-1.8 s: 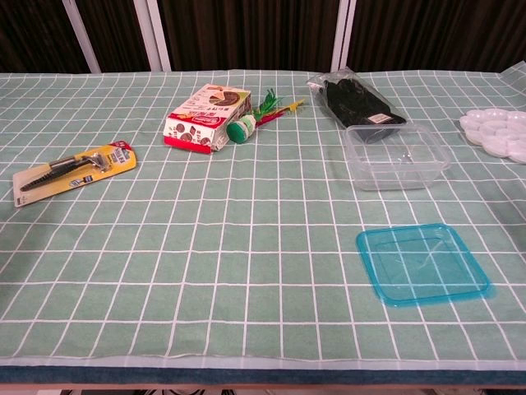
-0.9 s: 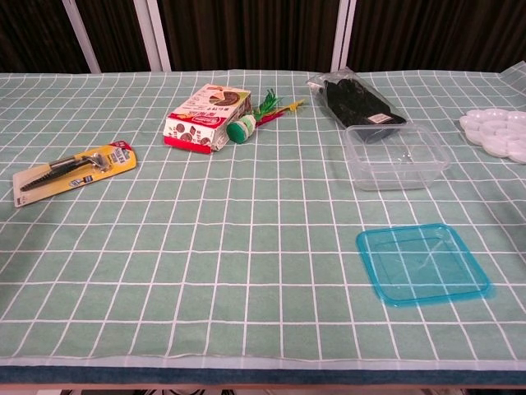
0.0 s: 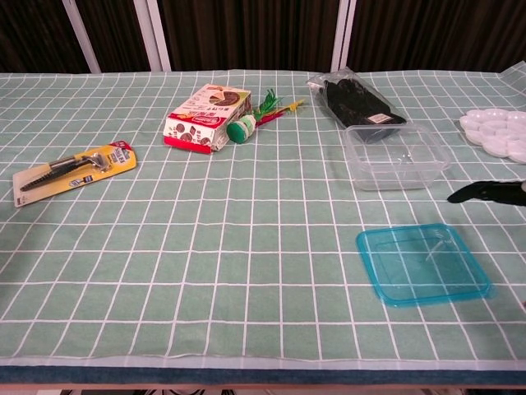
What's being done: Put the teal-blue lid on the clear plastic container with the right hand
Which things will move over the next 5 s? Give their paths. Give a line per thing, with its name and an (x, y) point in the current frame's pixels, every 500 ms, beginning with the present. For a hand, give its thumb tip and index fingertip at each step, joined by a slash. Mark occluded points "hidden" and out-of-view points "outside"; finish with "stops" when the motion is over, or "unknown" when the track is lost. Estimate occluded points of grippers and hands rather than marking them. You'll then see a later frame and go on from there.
teal-blue plastic lid: (422, 264) (422, 264) (423, 265) (424, 265) (425, 266) (429, 267) (429, 268) (429, 268) (426, 267) (423, 260) (428, 247)
right robot hand: (524, 304)/(448, 199) (457, 307)/(399, 211) (447, 306)/(401, 219) (438, 304)/(401, 225) (436, 304)/(399, 226) (442, 307)/(403, 228) (442, 309)/(402, 229) (442, 310)/(402, 230) (437, 309)/(401, 229) (431, 300)/(401, 222) (437, 287)/(406, 208)

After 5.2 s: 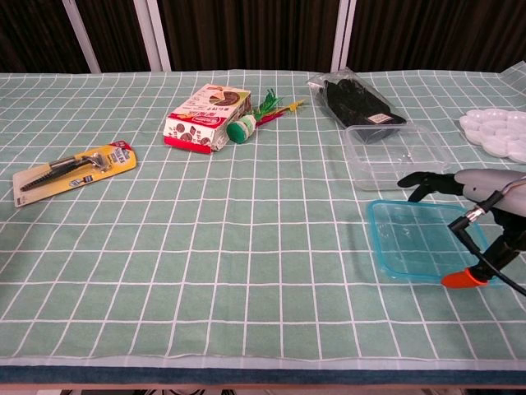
teal-blue plastic lid: (432, 241) (440, 179) (413, 134) (406, 122) (396, 136) (398, 144) stops
right robot hand: (442, 282)/(409, 202) (453, 218)/(415, 141) (425, 165)/(389, 102) (414, 147)/(387, 95) (403, 159)/(380, 109) (404, 167)/(380, 117) (402, 166)/(378, 118) (401, 169)/(377, 120) (402, 169)/(379, 121) (404, 169)/(380, 118) (406, 169)/(378, 112)

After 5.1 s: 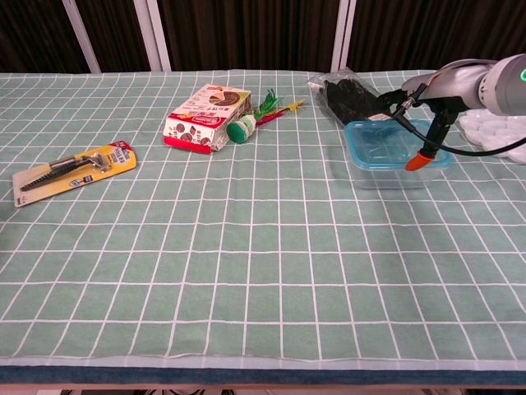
right robot hand: (406, 169)/(378, 111) (401, 136)/(378, 79) (368, 108)/(359, 96) (355, 113)/(350, 102) (356, 121)/(353, 112) (363, 126)/(362, 119) (365, 130)/(364, 124) (387, 105)/(389, 100) (413, 116)/(414, 111) (417, 126)/(418, 121) (417, 131)/(418, 126)

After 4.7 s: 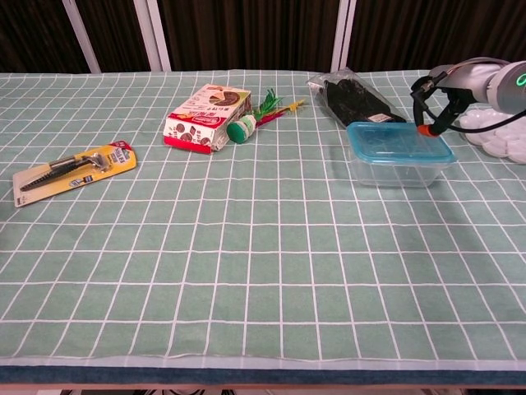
teal-blue plastic lid: (401, 144) (402, 143) (404, 142) (394, 146) (389, 149) stops
clear plastic container: (398, 156) (399, 155) (399, 155) (392, 158) (388, 160) (388, 160) (388, 160) (388, 159) stops
right robot hand: (417, 128)/(419, 124) (417, 132)/(417, 128) (417, 135)/(418, 131) (412, 120)/(413, 116) (419, 123)/(420, 119) (431, 146)/(433, 141) (426, 156)/(427, 151) (423, 161)/(424, 157) (422, 168)/(424, 164) (415, 169)/(417, 165) (411, 170)/(413, 165)

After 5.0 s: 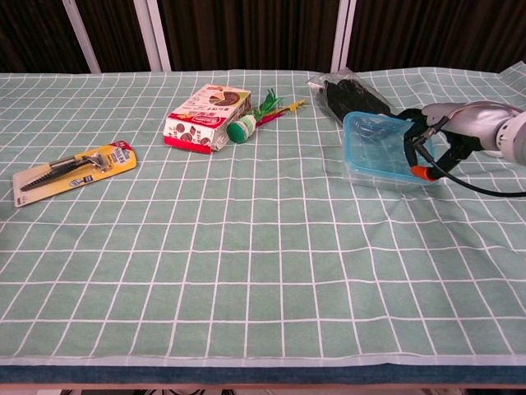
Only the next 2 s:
right robot hand: (411, 170)/(413, 165) (412, 165)/(413, 161) (439, 107)/(430, 60) outside outside

